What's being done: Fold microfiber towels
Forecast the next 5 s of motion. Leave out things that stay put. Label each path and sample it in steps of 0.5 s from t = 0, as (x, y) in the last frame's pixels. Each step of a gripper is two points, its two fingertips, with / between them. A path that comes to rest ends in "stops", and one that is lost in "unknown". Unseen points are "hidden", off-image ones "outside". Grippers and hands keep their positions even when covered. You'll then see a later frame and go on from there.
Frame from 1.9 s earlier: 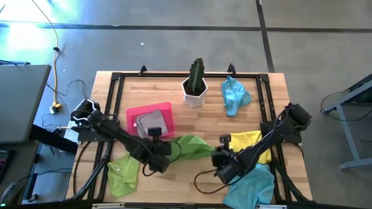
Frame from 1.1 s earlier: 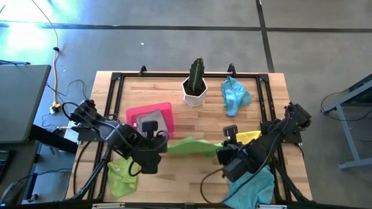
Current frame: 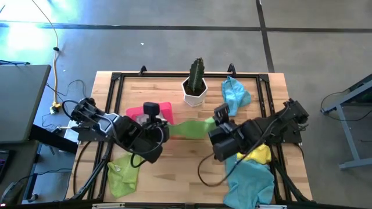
green microfiber towel: (191, 129) (189, 143) (188, 153) (188, 154) (188, 153) (188, 151) (189, 149) stops
robot's left gripper: (167, 122)/(167, 122) (163, 147)/(163, 147) (164, 170)/(164, 170) (166, 177)/(166, 177) (164, 158)/(164, 158) (162, 145)/(162, 145) (162, 140)/(162, 140) (159, 139)/(159, 142) (160, 147)/(160, 151) (159, 150)/(159, 153) (154, 158)/(154, 162)
robot's right gripper: (213, 116)/(213, 116) (221, 147)/(221, 147) (218, 164)/(218, 164) (219, 168)/(219, 168) (213, 147)/(213, 147) (211, 136)/(211, 136) (210, 132)/(210, 132) (215, 130)/(214, 126) (215, 143)/(214, 138) (212, 141)/(212, 137) (216, 143)/(217, 139)

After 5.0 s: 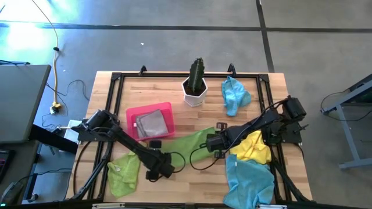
green microfiber towel: (186, 149) (186, 149) (186, 150) (187, 150) (187, 151) (187, 151) (188, 150) (194, 149) (197, 149) (193, 150) (189, 152)
robot's left gripper: (154, 158)/(154, 162) (156, 159)/(155, 163) (162, 158)/(162, 162) (162, 161)/(163, 164) (163, 161)/(164, 165) (165, 159)/(166, 163) (165, 159)/(166, 163) (163, 152)/(164, 156) (160, 154)/(161, 158) (156, 152)/(157, 156) (155, 151)/(156, 155)
robot's right gripper: (216, 143)/(217, 139) (215, 142)/(216, 138) (222, 139)/(223, 135) (220, 138)/(223, 134) (216, 139)/(220, 135) (214, 140)/(216, 137) (216, 139)/(216, 139) (223, 137)/(223, 137) (224, 132)/(224, 132) (204, 141)/(204, 141) (188, 146)/(188, 146)

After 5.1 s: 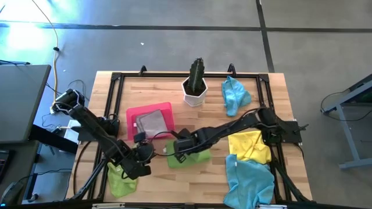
green microfiber towel: (188, 152) (187, 152) (183, 150) (181, 150) (179, 150) (177, 150) (177, 150) (176, 149) (176, 148) (166, 130) (157, 112)
robot's left gripper: (155, 151)/(156, 155) (155, 151)/(156, 155) (155, 150)/(156, 154) (155, 150)/(156, 154) (155, 150)/(156, 154) (153, 152)/(154, 157) (152, 153)/(153, 158) (150, 157)/(151, 162) (135, 174)/(134, 179) (128, 179)/(128, 184) (127, 179)/(127, 184)
robot's right gripper: (185, 148)/(185, 148) (178, 151)/(178, 151) (171, 148)/(171, 148) (166, 155)/(169, 151) (170, 164)/(170, 158) (173, 171)/(173, 162) (174, 167)/(174, 159) (176, 165)/(176, 164) (173, 152)/(173, 152) (163, 128)/(163, 128) (153, 107)/(153, 107)

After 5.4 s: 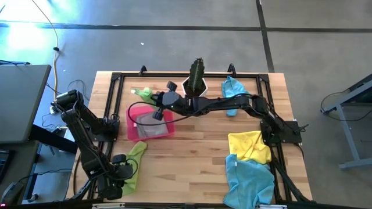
green microfiber towel: (149, 97) (151, 92) (154, 105) (158, 110) (156, 111) (155, 114) (153, 119) (150, 122) (149, 124) (146, 128) (146, 130)
pink plastic tray: (151, 122) (151, 122) (151, 122) (151, 122) (150, 123) (149, 125) (146, 128) (143, 131) (142, 132) (139, 134) (139, 135)
folded gray towel: (152, 124) (152, 124) (152, 124) (152, 125) (151, 125) (150, 127) (147, 130) (144, 132) (143, 134) (141, 136) (140, 137)
robot's right gripper: (153, 96)/(153, 96) (157, 87)/(157, 87) (156, 103)/(156, 103) (151, 119)/(151, 119) (148, 121)/(148, 121) (147, 125)/(147, 125) (144, 131)/(144, 131) (141, 129)/(141, 129) (140, 133)/(140, 133) (137, 139)/(137, 139) (141, 139)/(141, 139)

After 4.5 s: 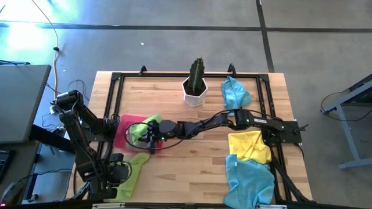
green microfiber towel: (146, 128) (146, 130) (145, 131) (146, 132) (158, 133) (162, 132) (163, 132) (164, 131) stops
pink plastic tray: (139, 134) (139, 135) (138, 135) (138, 135) (153, 136) (156, 136) stops
folded gray towel: (141, 136) (140, 137) (140, 137) (139, 137) (154, 138) stops
robot's left gripper: (124, 177)/(123, 181) (125, 176)/(125, 181) (132, 171)/(131, 176) (134, 169)/(134, 174) (140, 162)/(141, 167) (153, 142)/(153, 147) (157, 143)/(157, 151) (154, 142)/(154, 147) (153, 138)/(153, 139) (157, 133)/(157, 133) (156, 135)/(156, 135)
robot's right gripper: (137, 139)/(137, 139) (141, 139)/(141, 139) (139, 145)/(139, 141) (153, 142)/(153, 138) (174, 138)/(174, 133) (187, 133)/(187, 128) (184, 136)/(184, 131) (182, 138)/(182, 133) (180, 143)/(180, 138) (173, 144)/(174, 139) (176, 141)/(177, 136)

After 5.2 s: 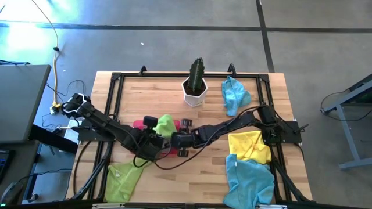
green microfiber towel: (165, 129) (162, 120) (158, 111) (156, 108) (156, 111) (157, 116) (158, 120) (158, 126) (158, 132) (157, 138) (158, 148)
pink plastic tray: (155, 138) (155, 138) (155, 138) (155, 138) (155, 138) (155, 138) (155, 138) (155, 142) (154, 147) stops
folded gray towel: (155, 140) (155, 140) (155, 140) (155, 140) (155, 140) (155, 140) (155, 140) (155, 145) (155, 150) stops
robot's left gripper: (155, 134)/(155, 135) (146, 128)/(146, 128) (147, 110)/(147, 110) (149, 109)/(149, 109) (147, 108)/(147, 108) (146, 102)/(146, 102) (151, 121)/(151, 121) (150, 136)/(149, 137) (148, 141)/(147, 141) (147, 149)/(147, 150) (148, 161)/(147, 162)
robot's right gripper: (176, 138)/(177, 134) (173, 129)/(173, 129) (168, 108)/(168, 108) (170, 109)/(170, 109) (169, 111)/(169, 111) (168, 108)/(168, 108) (171, 122)/(171, 122) (172, 136)/(172, 136) (172, 142)/(172, 142) (171, 148)/(171, 148) (173, 156)/(173, 155)

